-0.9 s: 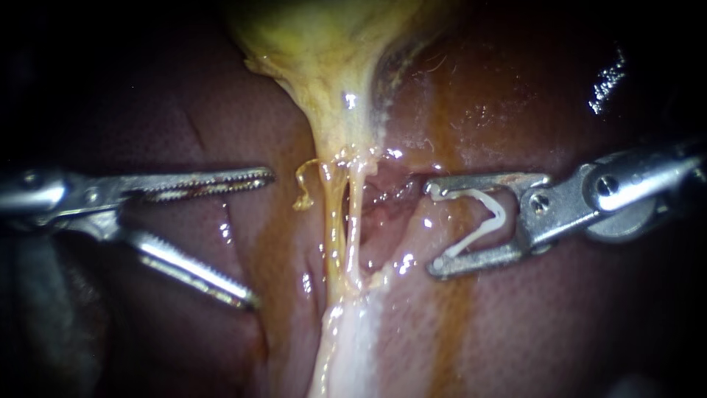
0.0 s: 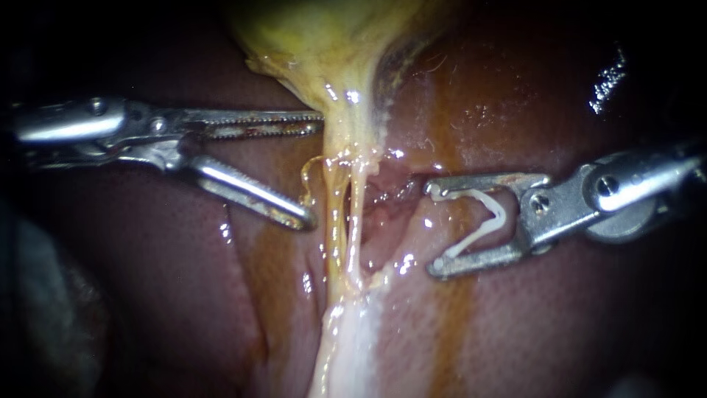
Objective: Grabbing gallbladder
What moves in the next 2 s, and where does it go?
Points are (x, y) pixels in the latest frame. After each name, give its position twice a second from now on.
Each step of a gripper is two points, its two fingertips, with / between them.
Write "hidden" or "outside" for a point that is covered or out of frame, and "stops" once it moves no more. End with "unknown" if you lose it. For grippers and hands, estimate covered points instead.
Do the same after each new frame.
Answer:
yellow-green gallbladder: (347, 53) (346, 52) (345, 53) (335, 48) (329, 45)
left gripper: (325, 122)/(313, 224) (337, 147)/(333, 189) (321, 161)/(318, 172) (301, 125)/(296, 138) (288, 104)/(283, 117)

